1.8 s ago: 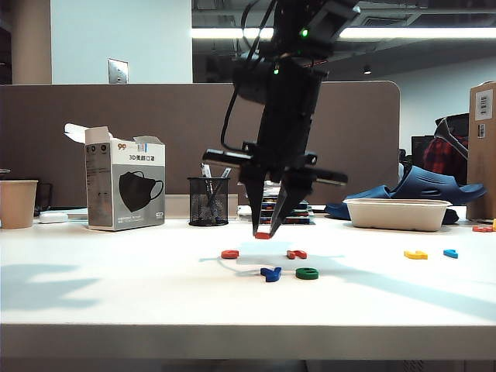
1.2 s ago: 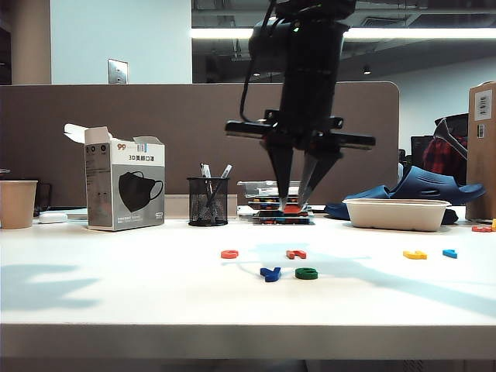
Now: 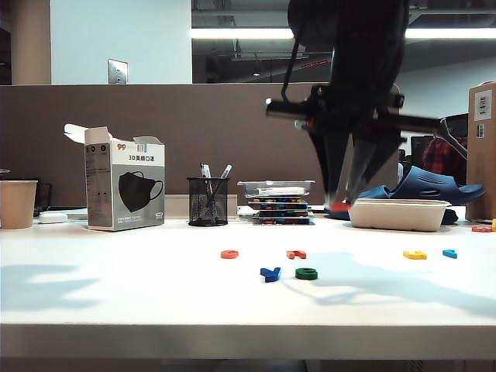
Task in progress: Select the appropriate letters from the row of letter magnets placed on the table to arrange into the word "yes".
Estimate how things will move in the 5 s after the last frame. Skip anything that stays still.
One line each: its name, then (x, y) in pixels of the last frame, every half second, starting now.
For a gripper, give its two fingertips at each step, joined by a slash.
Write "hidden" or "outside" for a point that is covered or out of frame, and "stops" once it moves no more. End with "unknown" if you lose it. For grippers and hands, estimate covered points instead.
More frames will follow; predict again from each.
red letter s magnet: (339, 207) (347, 251) (351, 267) (352, 271) (356, 274) stops
robot's right gripper: (333, 202)/(344, 203) (343, 249)/(355, 250) (341, 275)/(353, 275) (342, 274)/(354, 274) (348, 272)/(359, 272) (343, 276)/(372, 275) (327, 240)/(353, 240) (333, 133)/(334, 133) outside outside outside

